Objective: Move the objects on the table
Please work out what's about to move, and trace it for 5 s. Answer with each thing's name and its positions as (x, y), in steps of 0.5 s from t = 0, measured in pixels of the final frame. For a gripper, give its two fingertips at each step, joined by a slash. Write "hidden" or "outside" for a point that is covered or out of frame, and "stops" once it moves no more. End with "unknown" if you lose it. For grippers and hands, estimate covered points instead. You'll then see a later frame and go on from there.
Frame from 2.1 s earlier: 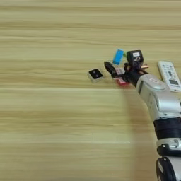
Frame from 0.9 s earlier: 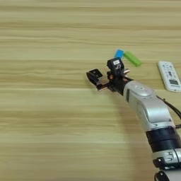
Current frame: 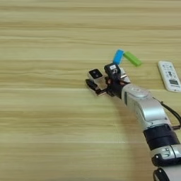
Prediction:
small silver cube camera with black face: (95, 76) (95, 76) (95, 76) (95, 76) (96, 75) (96, 75) (97, 74) (103, 70) (111, 67) (119, 67) (123, 70)
black two-finger gripper: (86, 80)/(107, 70) (85, 80)/(106, 69) (85, 79)/(106, 69) (86, 79)/(105, 70) (88, 78)/(103, 72) (90, 77)/(102, 72) (91, 77)/(103, 72) (96, 73)/(109, 68) (104, 68)/(117, 65) (111, 68)/(125, 66) (114, 72)/(128, 69)

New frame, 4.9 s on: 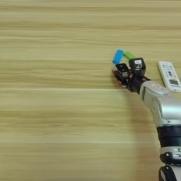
black two-finger gripper: (114, 71)/(128, 69) (116, 74)/(130, 72) (116, 74)/(130, 71) (116, 74)/(130, 71) (115, 73)/(130, 71) (114, 73)/(132, 70) (112, 72)/(134, 69) (116, 68)/(139, 65) (122, 63)/(147, 61) (128, 58)/(154, 57) (158, 62)/(180, 63)

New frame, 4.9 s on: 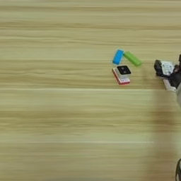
black two-finger gripper: (156, 60)/(180, 61) (166, 68)/(180, 70) (163, 76)/(180, 76) (161, 77)/(180, 77) (160, 78)/(180, 78) (160, 78)/(180, 77) (160, 77)/(180, 77) (161, 77)/(179, 77) (162, 77)/(178, 77) stops

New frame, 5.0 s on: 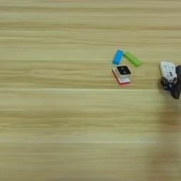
white remote control: (170, 77) (169, 76) (165, 66) (154, 55) (135, 52) (121, 58) (108, 67) (103, 73) (101, 78) (101, 80) (101, 81)
black two-finger gripper: (162, 77)/(176, 77) (161, 78)/(176, 77) (156, 69)/(172, 69) (145, 59)/(162, 58) (127, 57)/(144, 55) (114, 64)/(130, 61) (102, 72)/(117, 68) (98, 78)/(113, 74) (96, 83)/(110, 78) (95, 85)/(111, 80) (94, 86)/(113, 80)

